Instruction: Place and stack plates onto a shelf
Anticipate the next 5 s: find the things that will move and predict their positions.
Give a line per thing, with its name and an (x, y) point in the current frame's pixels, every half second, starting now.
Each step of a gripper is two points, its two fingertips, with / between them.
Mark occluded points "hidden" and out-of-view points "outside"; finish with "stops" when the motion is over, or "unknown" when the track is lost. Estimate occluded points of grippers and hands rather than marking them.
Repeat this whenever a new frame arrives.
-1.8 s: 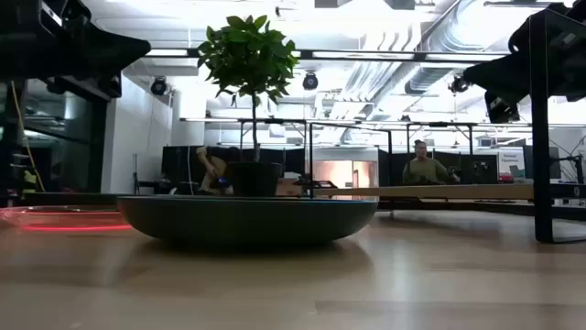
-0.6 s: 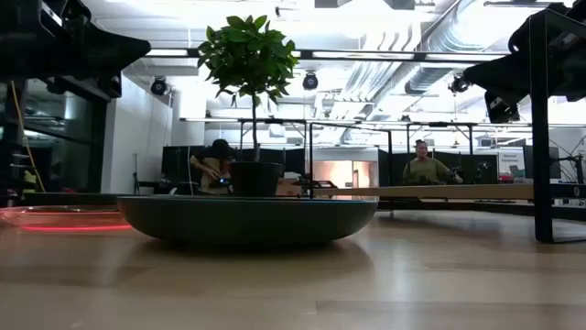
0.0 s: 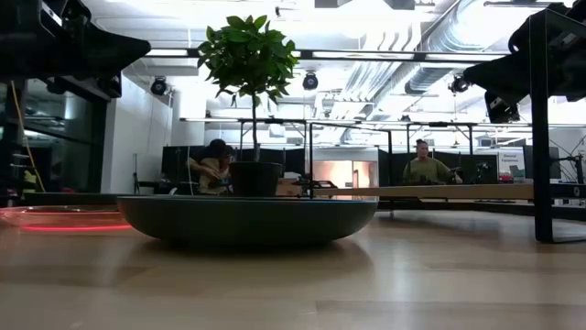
robot's right gripper: (465, 76)/(465, 76) (465, 76)/(465, 76) (465, 76)/(465, 76) (465, 73)/(465, 73) (457, 3)/(457, 3) (328, 56)/(331, 61) (265, 156)/(287, 167) (278, 200)/(301, 204) (282, 204)/(295, 206) (288, 190)/(289, 190) (352, 120)/(352, 120)

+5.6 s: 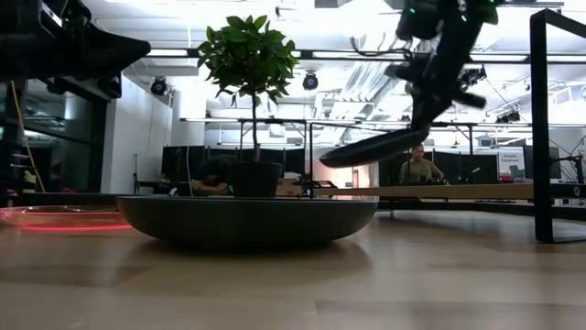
dark grey plate: (375, 148) (376, 159) (378, 169) (380, 178) stops
translucent pink plate: (79, 218) (79, 218) (79, 218) (79, 218) (79, 218) (79, 218) (79, 218) (79, 218) (79, 218) (86, 218) (102, 218)
robot's left gripper: (149, 47)/(149, 47) (149, 47)/(149, 47) (149, 47)/(149, 47) (149, 47)/(149, 47) (149, 46)/(149, 46) outside (13, 127)/(18, 120) (2, 170)/(10, 165) outside outside/(10, 212) (40, 220)/(51, 217)
robot's right gripper: (414, 134)/(414, 134) (431, 177)/(431, 177) (422, 173)/(426, 174) (420, 133)/(436, 144) outside outside outside/(375, 1) outside/(375, 6) outside/(376, 13) stops

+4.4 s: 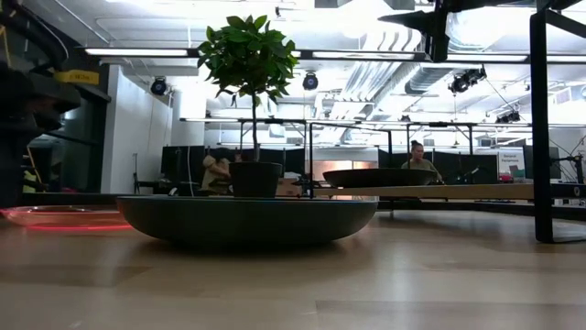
translucent pink plate: (82, 218) (98, 218) (120, 218) (129, 218) (136, 217) (141, 212) (149, 188) (231, 74) (370, 68) (437, 120) (487, 163)
robot's left gripper: outside/(6, 211) (28, 221)/(39, 218) (57, 218)/(67, 214) (73, 214)/(83, 211) (73, 224)/(83, 221) (87, 222)/(90, 220) (106, 175)/(106, 175) (193, 78)/(193, 78) (325, 77)/(325, 77) (421, 112)/(421, 112) (418, 161)/(418, 161)
robot's right gripper: outside/(376, 17) outside/(376, 17) outside/(376, 17) outside/(376, 17) outside/(376, 17) outside/(376, 19) outside/(376, 19) outside outside stops

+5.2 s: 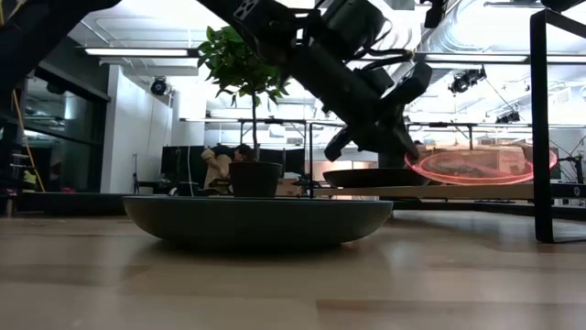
translucent pink plate: (482, 165) (480, 173) stops
robot's left gripper: (415, 158)/(417, 156) (406, 139)/(416, 132) (332, 82)/(339, 73) (238, 43)/(240, 30) (181, 98)/(183, 90) (123, 174)/(128, 174) (120, 191)/(125, 194) (127, 194)/(133, 197) (119, 200)/(125, 203) (121, 199)/(126, 202) (112, 210)/(116, 215)
robot's right gripper: outside outside outside outside/(378, 3) outside/(377, 6) outside/(376, 8) outside/(376, 10) stops

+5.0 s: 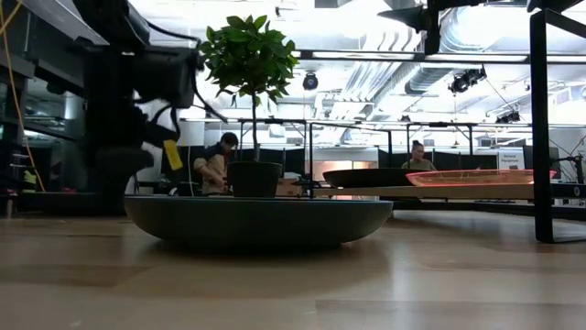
dark grey plate: (86, 204) (105, 195) (173, 123) (303, 83) (357, 140) (375, 148) (375, 159) (372, 171) stops
robot's left gripper: (112, 210)/(116, 215) (115, 213)/(116, 214) (170, 101)/(170, 101) (299, 49)/(299, 49) (358, 148)/(358, 148) (376, 150)/(377, 150) (373, 148)/(375, 153) (362, 124)/(366, 129) outside outside outside
robot's right gripper: outside/(376, 13) outside/(376, 15) outside/(376, 13) outside outside outside outside outside (372, 34)/(376, 48) (391, 135)/(391, 135) (403, 175)/(403, 175)

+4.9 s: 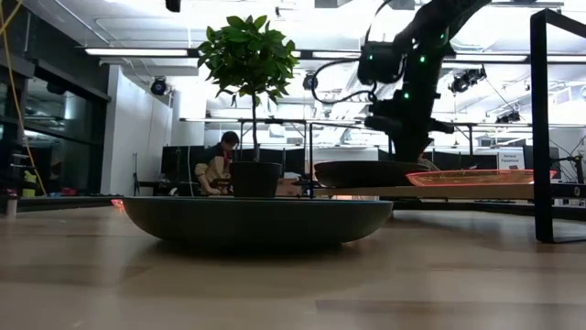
translucent pink plate: (156, 204) (156, 204) (156, 204) (156, 204) (156, 204) (156, 204) (156, 204) (156, 204) (156, 204) (153, 172) (151, 140)
robot's left gripper: outside outside outside outside (228, 6)/(229, 4) (160, 154)/(167, 154) (172, 180)/(180, 183) (159, 201)/(165, 207) (155, 210)/(158, 213) (156, 190)/(156, 190) (167, 123)/(167, 123)
robot's right gripper: (402, 172)/(402, 172) (419, 178)/(419, 178) (413, 150)/(413, 150) (407, 86)/(407, 86) (429, 73)/(429, 73) (430, 92)/(430, 92) (421, 91)/(421, 91) (415, 83)/(415, 83) (412, 79)/(412, 79) stops

